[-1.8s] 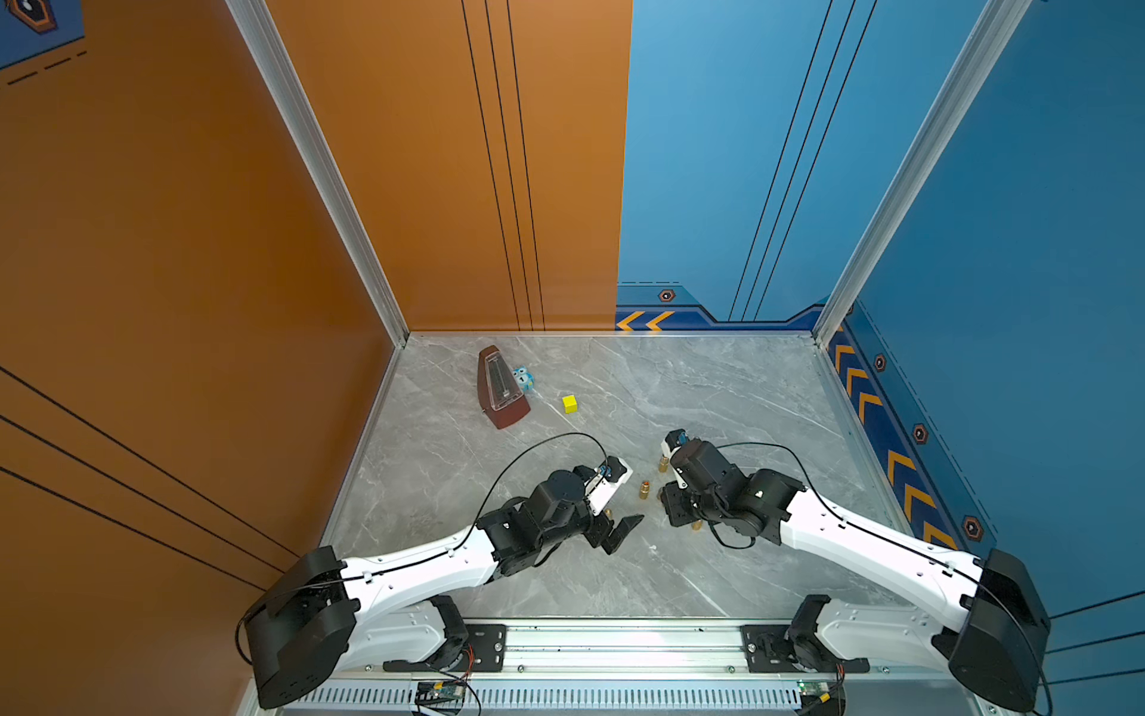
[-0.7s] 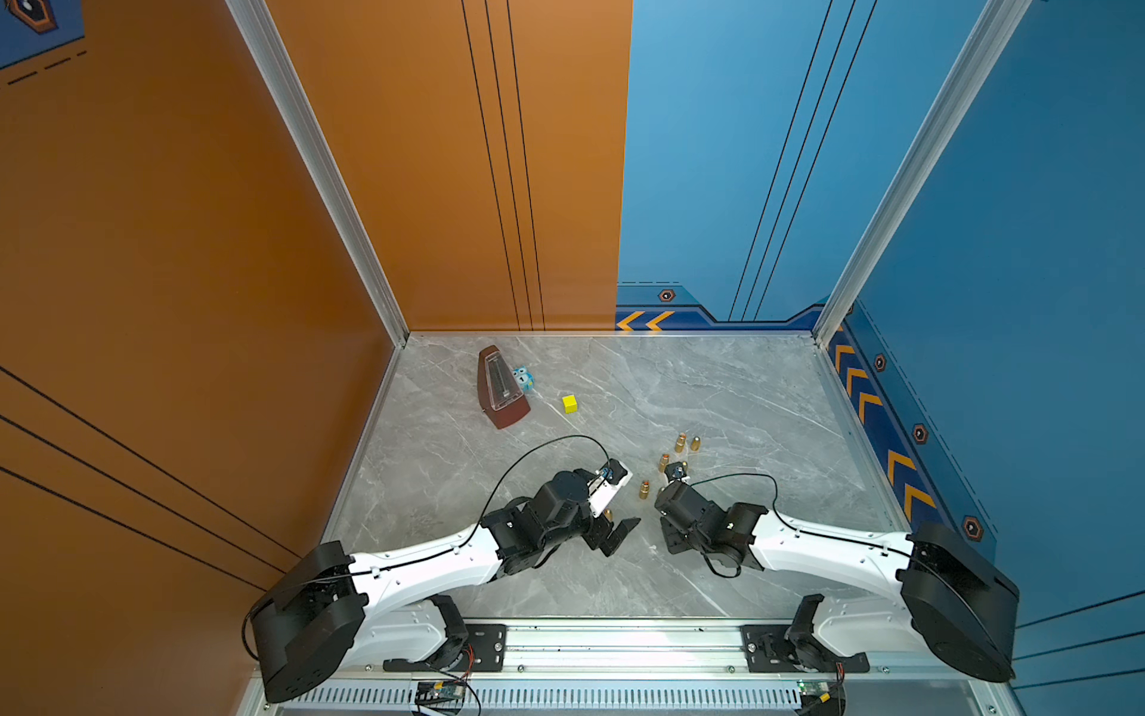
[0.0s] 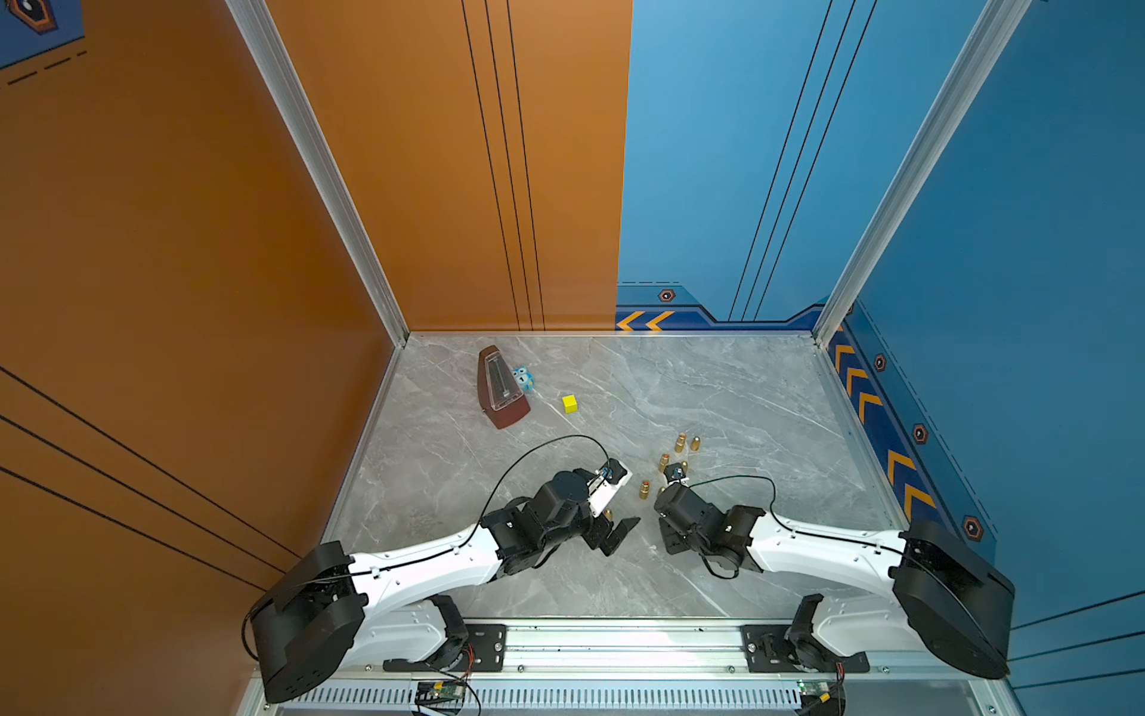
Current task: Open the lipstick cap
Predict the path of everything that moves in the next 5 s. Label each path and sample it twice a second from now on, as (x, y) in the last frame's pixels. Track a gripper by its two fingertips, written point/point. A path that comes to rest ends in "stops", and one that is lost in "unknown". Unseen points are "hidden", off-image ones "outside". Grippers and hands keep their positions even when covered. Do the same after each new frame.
gold lipstick tube: hidden hidden hidden (605, 492) hidden hidden hidden hidden hidden (633, 496) (637, 495)
gold lipstick cap: hidden hidden hidden (605, 487) hidden hidden hidden hidden hidden hidden (643, 492)
robot's left gripper: (606, 482)/(637, 520) (606, 482)/(638, 520) (602, 477)/(635, 515) (571, 469)/(609, 499) (530, 468)/(572, 486) (531, 470)/(573, 488) (534, 470)/(576, 488) (537, 470)/(578, 489) (564, 477)/(600, 507) (605, 486)/(627, 514) (628, 491)/(639, 509)
robot's right gripper: (668, 522)/(676, 520) (667, 524)/(679, 520) (665, 522)/(687, 516) (641, 487)/(669, 480) (598, 488)/(624, 481) (598, 491)/(616, 487) (603, 495)/(613, 493) (607, 491)/(615, 489) (629, 477)/(636, 476) (628, 497)/(635, 496) (630, 499)/(636, 499)

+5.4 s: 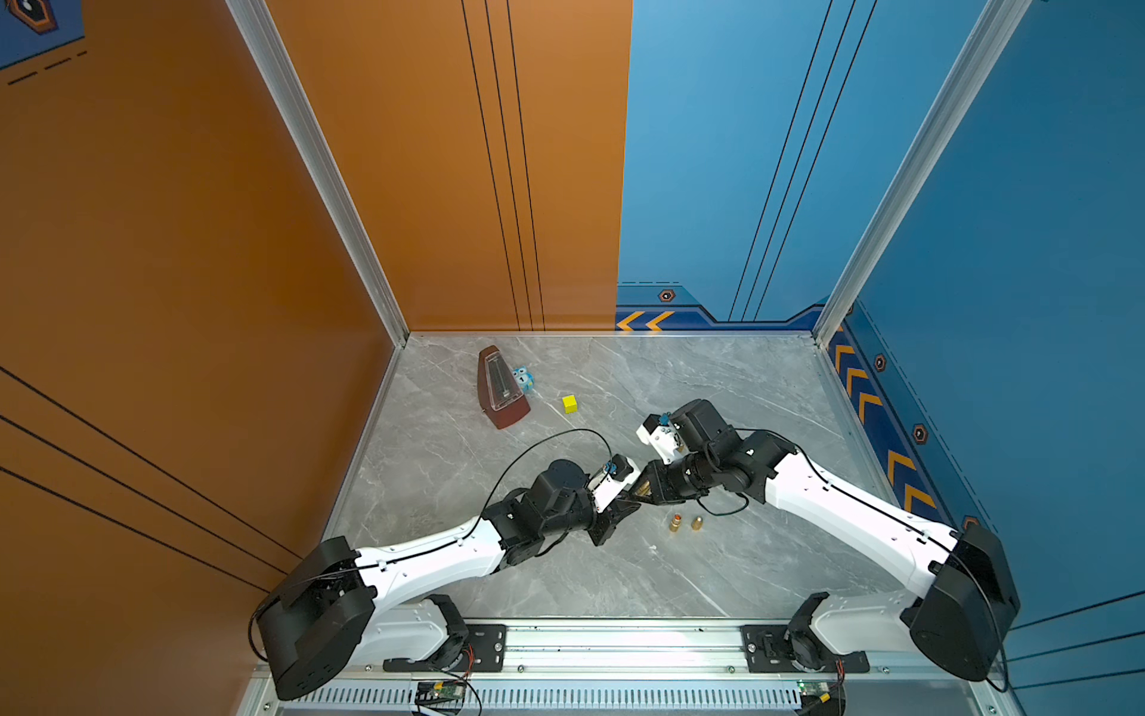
gold lipstick cap: (646, 489) (646, 483) (646, 480) (646, 480) (644, 477) (658, 464) hidden hidden hidden hidden hidden
robot's right gripper: (630, 496)/(636, 496) (633, 487)/(643, 487) (637, 481)/(645, 481) (636, 479)/(642, 479) (638, 477)/(644, 477) (655, 463)/(660, 463) (699, 470)/(706, 471) (739, 510)/(747, 512) (734, 515)/(741, 518) stops

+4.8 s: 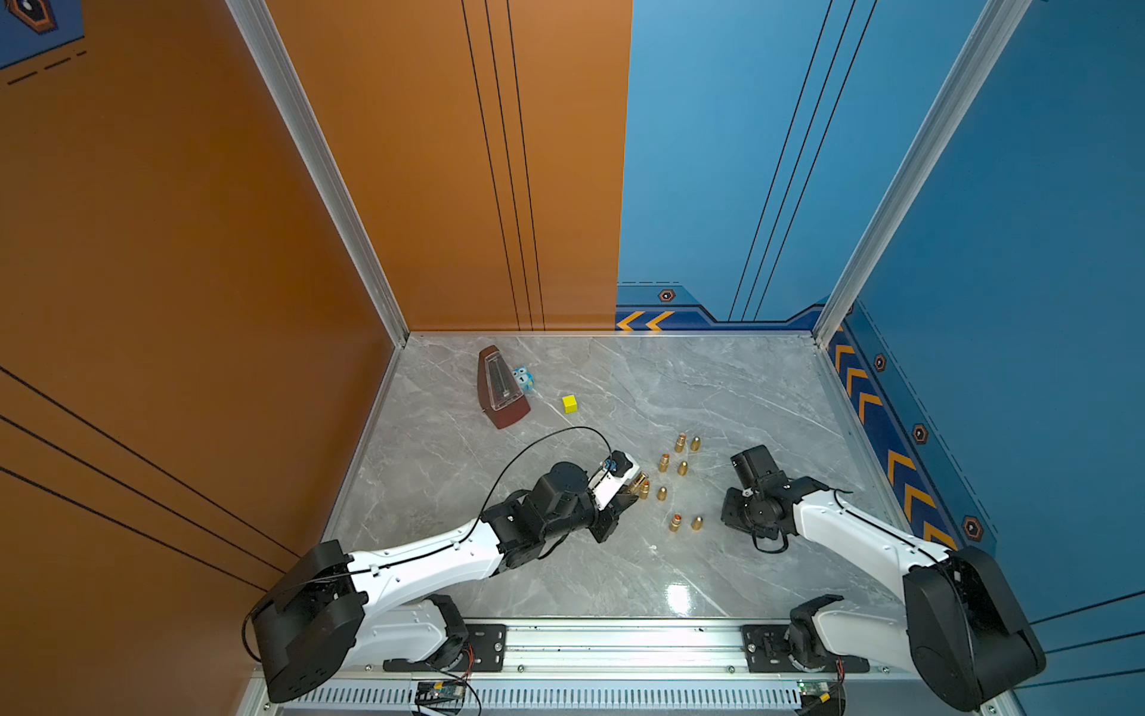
gold lipstick tube: (637, 483) (644, 483) (657, 482) (659, 484) (661, 485) hidden hidden hidden hidden hidden hidden
robot's left gripper: (631, 491)/(636, 498) (636, 491)/(642, 498) (649, 490)/(655, 498) (653, 492)/(658, 500) (654, 493)/(659, 501) (654, 491)/(661, 502) (642, 475)/(668, 514) (639, 484)/(669, 526) stops
robot's right gripper: (728, 517)/(740, 521) (714, 488)/(736, 495) (671, 489)/(689, 491) (652, 489)/(664, 490) (651, 488)/(658, 488) (654, 487)/(660, 487) (698, 488)/(706, 488) (731, 515)/(741, 515) (731, 531)/(739, 532) (724, 525)/(733, 527) (720, 523)/(730, 525)

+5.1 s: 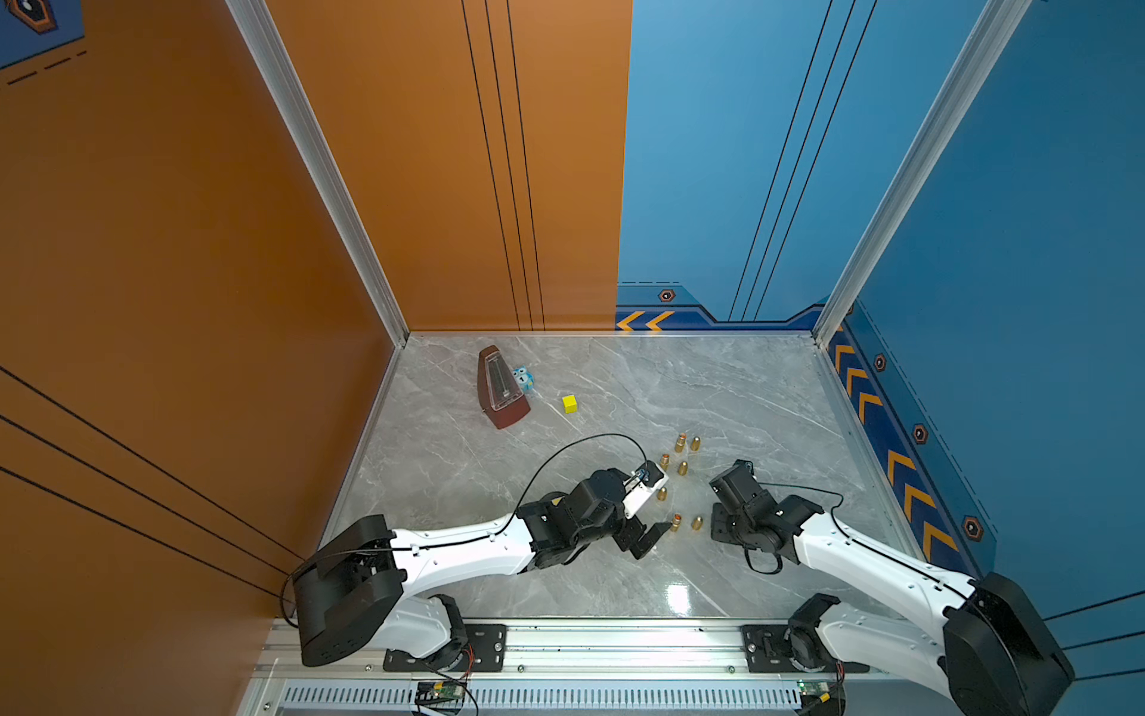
robot's left gripper: (639, 484)/(670, 526) (639, 484)/(669, 525) (631, 474)/(664, 514) (588, 468)/(626, 501) (541, 467)/(584, 488) (529, 472)/(573, 490) (529, 474)/(573, 492) (530, 475)/(573, 494) (530, 475)/(573, 493) (537, 477)/(578, 500) (564, 492)/(597, 524)
robot's right gripper: (720, 523)/(730, 525) (716, 523)/(733, 526) (708, 509)/(733, 513) (675, 491)/(702, 492) (606, 513)/(632, 507) (601, 517)/(620, 512) (598, 518)/(612, 514) (602, 519)/(612, 516) (603, 519)/(611, 516) (606, 502)/(614, 500) (613, 497)/(621, 496)

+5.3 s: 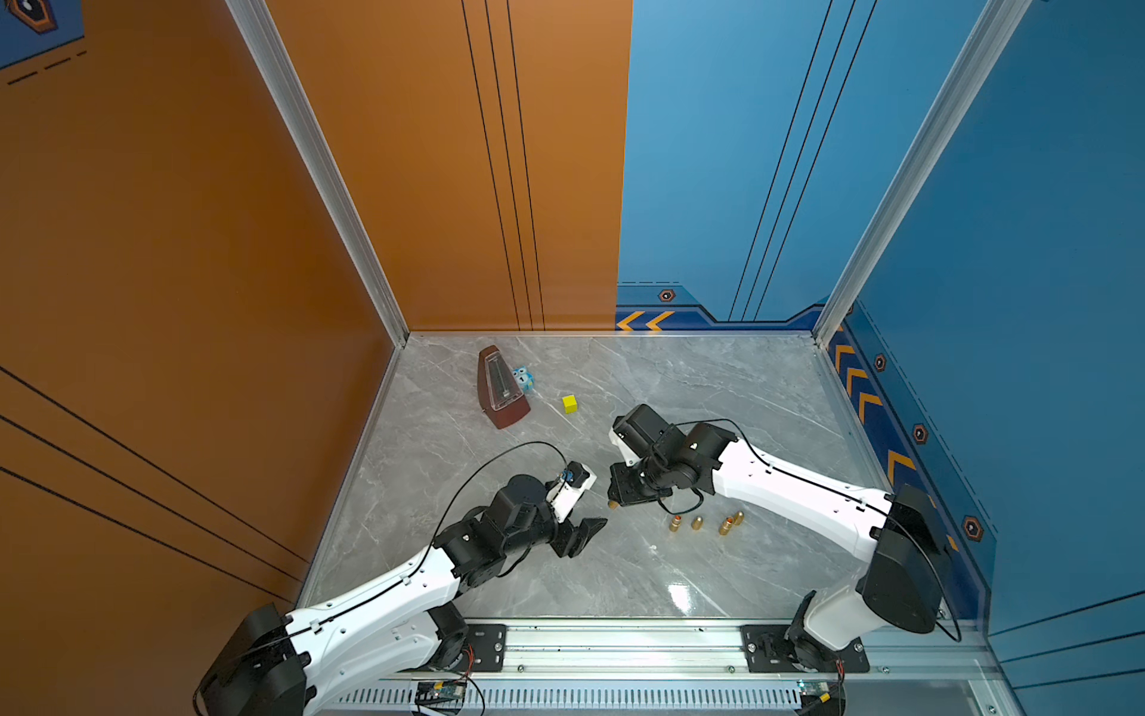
gold lipstick tube: (614, 501) (612, 498) (611, 494) (609, 492) (608, 490) (606, 489) (604, 488) (599, 486) (590, 480) (581, 474) (566, 466)
robot's left gripper: (584, 496)/(606, 523) (607, 495)/(619, 511) (614, 499)/(619, 506) (612, 493)/(617, 500) (606, 491)/(612, 498) (606, 490)/(612, 497) (604, 492)/(610, 498) (603, 490)/(609, 497) (594, 496)/(600, 502) (583, 485)/(589, 491) (561, 476)/(568, 480)
robot's right gripper: (611, 495)/(619, 494) (604, 494)/(612, 494) (605, 490)/(612, 491) (605, 484)/(617, 484) (603, 483)/(621, 480) (602, 479)/(614, 476) (603, 477)/(609, 476) (605, 475)/(611, 474) (616, 459)/(622, 458) (616, 447)/(623, 446) (602, 460)/(609, 457)

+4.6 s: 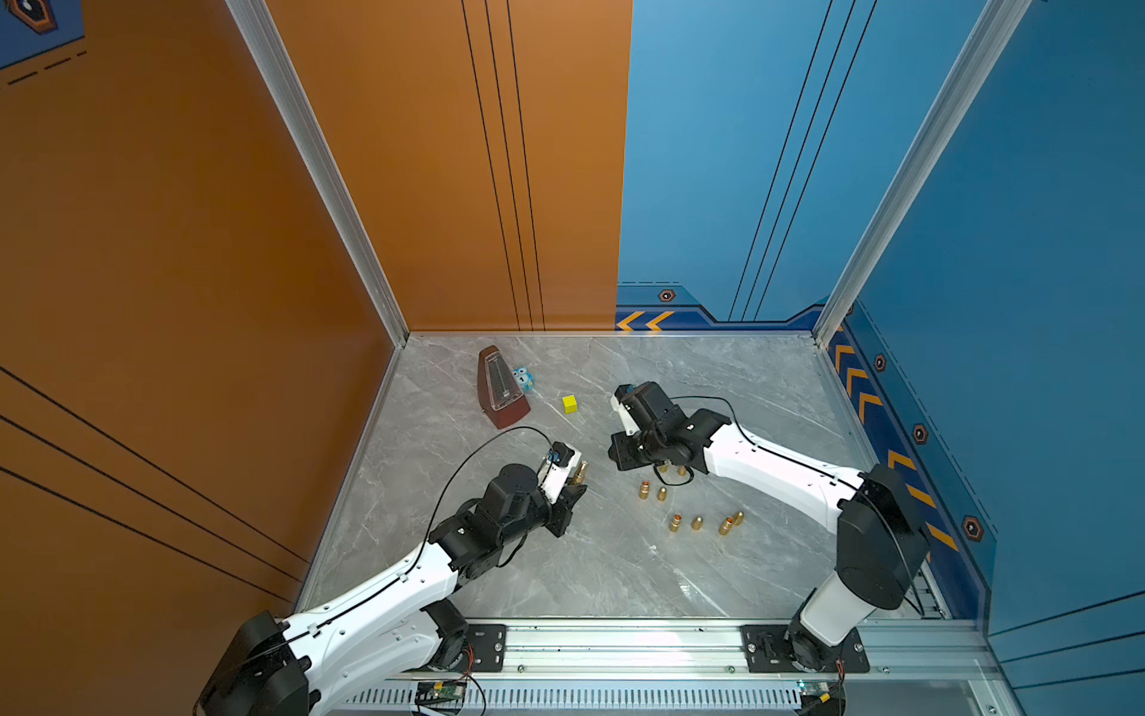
gold lipstick tube: (580, 473) (563, 465) (556, 462) (556, 462) (560, 464) (569, 469) (578, 473) (584, 476) (587, 475) hidden hidden
robot's left gripper: (578, 482)/(585, 488) (557, 475)/(565, 479) (554, 473)/(561, 477) (554, 473)/(561, 477) (557, 476)/(564, 480) (574, 482)/(580, 487) (588, 484)/(594, 490) (589, 481)/(595, 488) (587, 479)/(593, 486) (559, 467)/(590, 491) (538, 464)/(578, 485)
robot's right gripper: (610, 453)/(617, 452) (600, 459)/(607, 457) (595, 454)/(601, 451) (590, 459)/(604, 454) (595, 449)/(617, 441) (600, 454)/(623, 448) (585, 472)/(604, 469) (579, 478)/(588, 477) (580, 477)/(586, 476) (603, 454)/(611, 453) (613, 452)/(620, 451)

